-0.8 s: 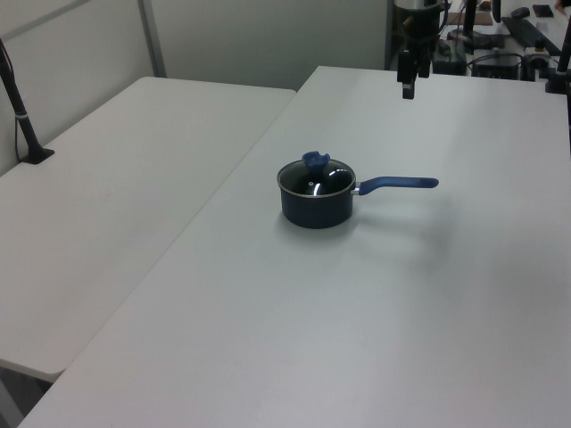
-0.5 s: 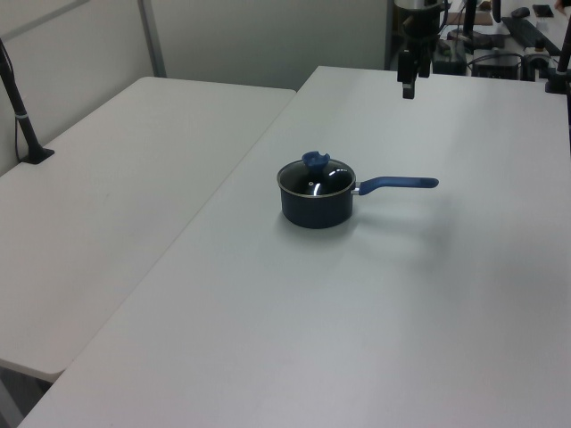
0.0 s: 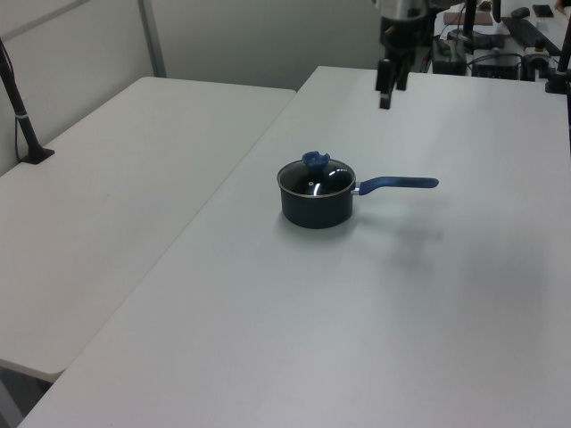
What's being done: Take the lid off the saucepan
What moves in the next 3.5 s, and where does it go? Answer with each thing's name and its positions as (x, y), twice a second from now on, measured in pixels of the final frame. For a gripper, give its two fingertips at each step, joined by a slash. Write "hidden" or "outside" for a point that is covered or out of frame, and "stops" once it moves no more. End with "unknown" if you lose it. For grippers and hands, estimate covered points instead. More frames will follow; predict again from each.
glass lid with blue knob: (316, 176) (316, 176) (316, 176) (315, 174) (326, 153) (367, 143) (393, 172) (395, 180)
gripper: (404, 89)/(389, 107) (352, 123)/(333, 136) (323, 153)/(303, 166) (320, 160)/(307, 170) (322, 139)/(310, 148) (367, 119)/(360, 129) (396, 164)/(392, 177) (401, 152)/(394, 171)

